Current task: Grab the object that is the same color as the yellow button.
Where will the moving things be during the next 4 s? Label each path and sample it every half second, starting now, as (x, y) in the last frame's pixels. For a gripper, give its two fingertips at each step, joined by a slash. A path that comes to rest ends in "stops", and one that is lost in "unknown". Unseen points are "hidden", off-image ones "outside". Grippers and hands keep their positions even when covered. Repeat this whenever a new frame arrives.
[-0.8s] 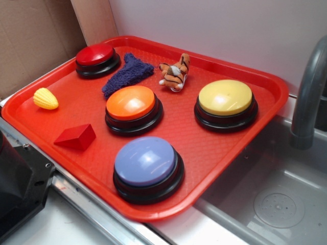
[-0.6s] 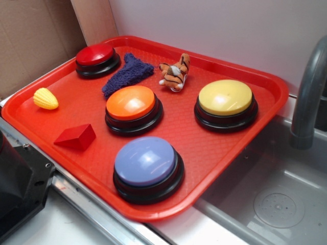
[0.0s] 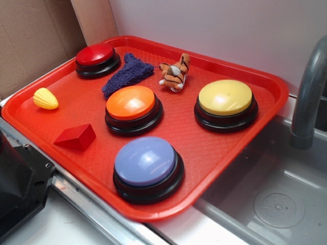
yellow toy corn: (46, 99) (46, 99) (46, 99) (46, 99) (44, 100) (41, 101) (39, 102) (50, 86) (66, 29)
robot's right gripper: outside outside/(21, 28) (5, 81)/(45, 64) (29, 104)/(62, 85) (27, 106)/(62, 91) (33, 101)/(67, 91) (31, 101)/(55, 94) (40, 92)/(64, 88) (69, 26)/(92, 29)

